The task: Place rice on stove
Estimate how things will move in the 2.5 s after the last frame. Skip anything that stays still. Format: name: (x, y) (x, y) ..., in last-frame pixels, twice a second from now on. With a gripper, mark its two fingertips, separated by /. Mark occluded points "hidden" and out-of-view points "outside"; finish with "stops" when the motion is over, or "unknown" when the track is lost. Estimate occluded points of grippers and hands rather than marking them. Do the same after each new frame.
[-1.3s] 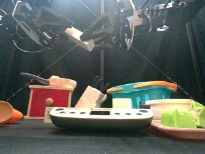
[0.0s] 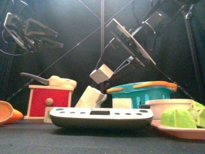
light wooden block: (102, 74) (102, 80) (104, 80) (100, 82) (102, 88) (103, 91)
right gripper: (110, 77)/(95, 71) (109, 81)/(95, 75) (113, 82)/(96, 77) (108, 84)/(90, 79) (111, 89)/(92, 84) (112, 92)/(94, 87)

